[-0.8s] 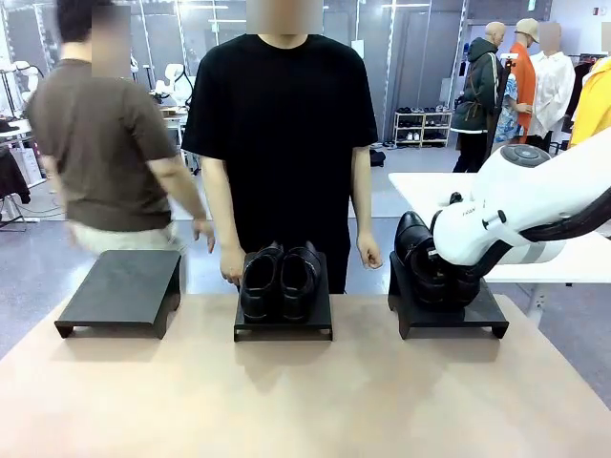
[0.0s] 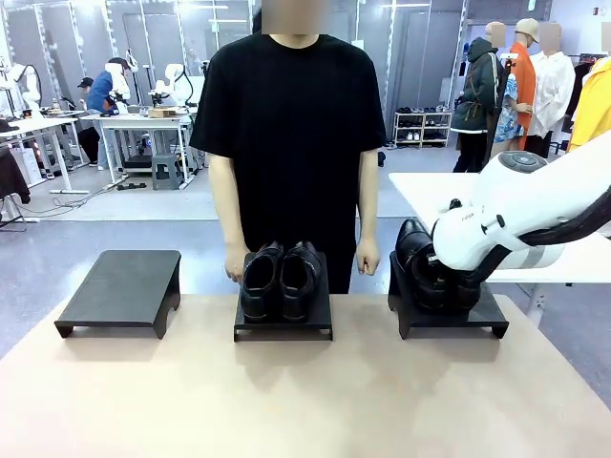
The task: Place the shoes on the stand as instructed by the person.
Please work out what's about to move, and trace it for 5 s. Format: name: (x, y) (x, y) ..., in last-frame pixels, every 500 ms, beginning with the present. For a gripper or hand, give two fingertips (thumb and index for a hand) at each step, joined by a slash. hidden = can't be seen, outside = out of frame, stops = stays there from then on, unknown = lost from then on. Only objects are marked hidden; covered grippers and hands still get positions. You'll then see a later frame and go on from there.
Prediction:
hand on the right: (360, 272)/(368, 274) (357, 273)/(365, 275) (355, 274)/(362, 277) (353, 273)/(360, 277) (351, 273)/(359, 277) (350, 272)/(357, 276) (348, 271)/(356, 275) stops
robot's right gripper: (447, 283)/(438, 283) (462, 279)/(427, 278) (465, 273)/(427, 272) (465, 273)/(427, 271) (465, 273)/(427, 271) (465, 269)/(426, 267) (478, 251)/(437, 243) (551, 289)/(520, 264) outside outside outside

